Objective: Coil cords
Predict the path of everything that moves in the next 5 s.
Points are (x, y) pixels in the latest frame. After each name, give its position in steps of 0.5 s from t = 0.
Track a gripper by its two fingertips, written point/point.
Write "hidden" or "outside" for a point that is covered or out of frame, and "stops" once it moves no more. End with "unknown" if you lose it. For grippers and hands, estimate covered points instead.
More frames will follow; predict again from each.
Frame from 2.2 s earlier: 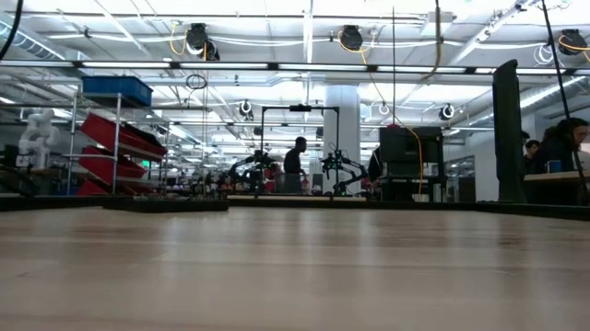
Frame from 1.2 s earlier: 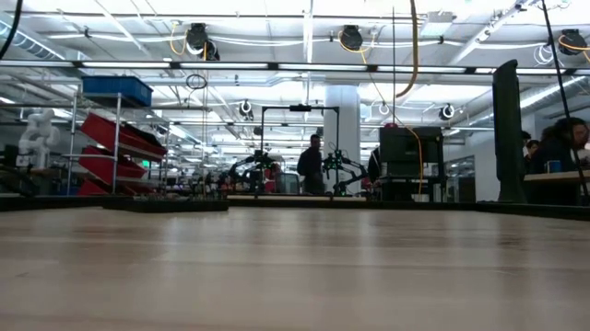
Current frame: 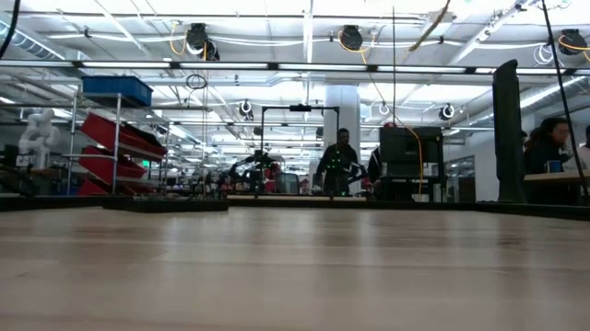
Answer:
yellow cord: (433, 26) hidden hidden hidden (559, 103) (581, 50) hidden hidden hidden hidden hidden

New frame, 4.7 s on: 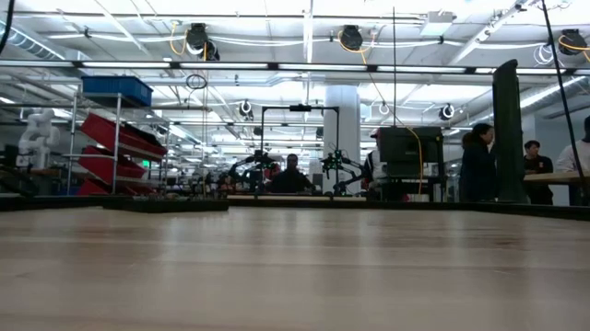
yellow cord: hidden hidden hidden hidden hidden hidden hidden hidden (567, 121) (516, 109) (457, 95)

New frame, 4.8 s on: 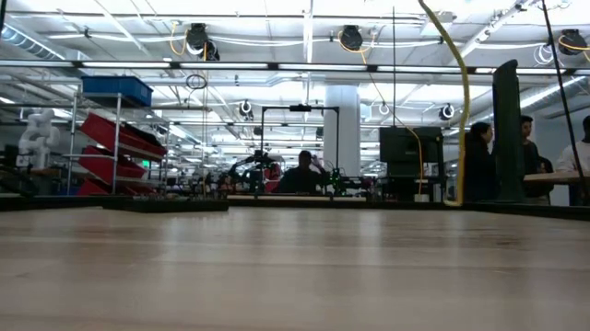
yellow cord: (465, 97) (446, 92) (427, 86) (408, 81) (417, 84) (425, 86) (420, 86) (419, 86) (419, 84) (419, 82) (415, 82)
robot's right gripper: outside outside outside (412, 14)/(420, 7) (403, 23)/(412, 18) (397, 29)/(407, 25) (398, 29)/(404, 27) (399, 31)/(401, 30) (398, 31)/(402, 30) (399, 32)/(400, 32) (397, 34)/(397, 34)

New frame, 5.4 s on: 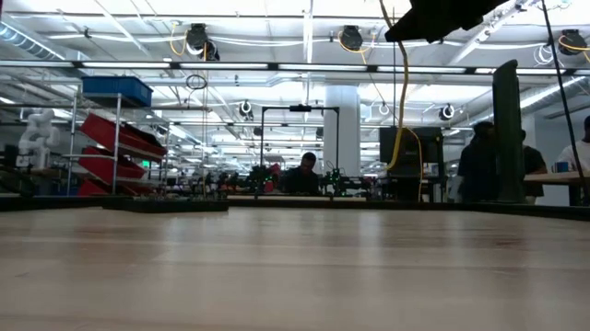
yellow cord: (405, 83) (383, 81) (368, 88) (371, 75) (391, 63) (415, 64) (420, 63) (423, 72) (413, 77) (417, 77) hidden
robot's right gripper: (389, 39)/(389, 39) (365, 22)/(365, 22) (354, 3)/(354, 3) outside outside outside outside outside outside outside outside

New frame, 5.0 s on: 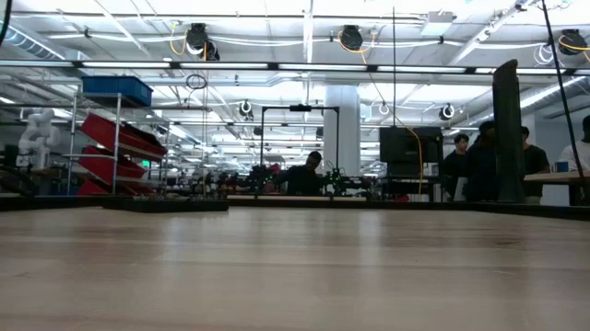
yellow cord: hidden (524, 48) (493, 54) (463, 48) (451, 53) (442, 61) (431, 64) (415, 65) (390, 65) (372, 63) (371, 57)
robot's right gripper: outside outside outside outside (435, 17)/(438, 17) (434, 24)/(434, 24) (422, 38)/(422, 38) (407, 35)/(407, 35) (378, 44)/(378, 44) (365, 26)/(365, 26) (363, 6)/(363, 6)

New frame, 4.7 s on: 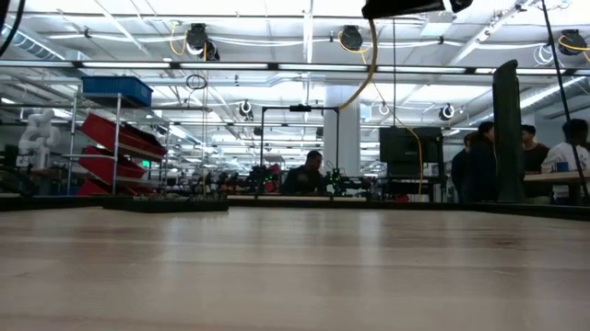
yellow cord: (372, 61) (371, 55) (386, 36) (401, 18) (413, 3) hidden hidden hidden hidden hidden hidden
black spool: hidden hidden hidden hidden (406, 2) hidden hidden hidden (385, 2) (387, 1) (391, 0)
robot's right gripper: (365, 15)/(365, 15) (363, 5)/(363, 5) outside outside outside outside outside outside outside outside outside

